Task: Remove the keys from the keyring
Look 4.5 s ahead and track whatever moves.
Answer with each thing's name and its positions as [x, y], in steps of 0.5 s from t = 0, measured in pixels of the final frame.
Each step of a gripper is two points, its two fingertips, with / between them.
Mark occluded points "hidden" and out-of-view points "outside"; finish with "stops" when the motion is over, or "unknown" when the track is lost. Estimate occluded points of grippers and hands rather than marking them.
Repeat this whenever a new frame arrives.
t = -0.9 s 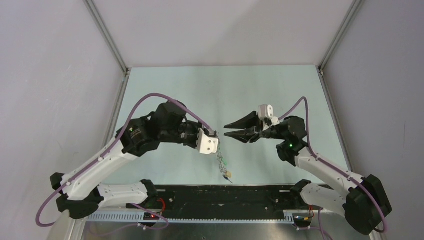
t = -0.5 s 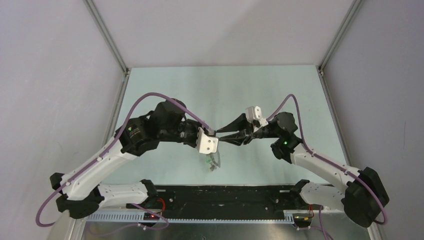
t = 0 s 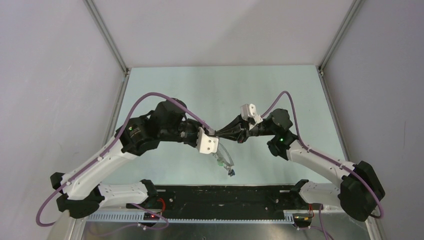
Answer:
large metal keyring with tagged keys: [223, 155] [224, 135] [224, 146] [247, 127] [273, 112] [283, 117] [282, 91] [270, 85] [266, 92] [266, 92]
small key with red tag: hidden [214, 128] hidden hidden [239, 117] [245, 102] [208, 108] stops
robot's left gripper: [213, 132]/[213, 132] [213, 129]/[213, 129] [219, 133]/[219, 133] [219, 122]/[219, 122] [242, 114]/[242, 114] [247, 96]/[247, 96] [208, 106]/[208, 106] [196, 102]/[211, 101] [177, 92]/[195, 89] [151, 96]/[171, 91]
robot's right gripper: [213, 134]/[213, 134] [223, 123]/[223, 123] [222, 122]/[222, 122] [247, 104]/[247, 104] [282, 96]/[282, 96] [294, 95]/[294, 95] [292, 74]/[292, 74] [289, 52]/[303, 55] [298, 60]/[314, 69] [291, 91]/[306, 100]

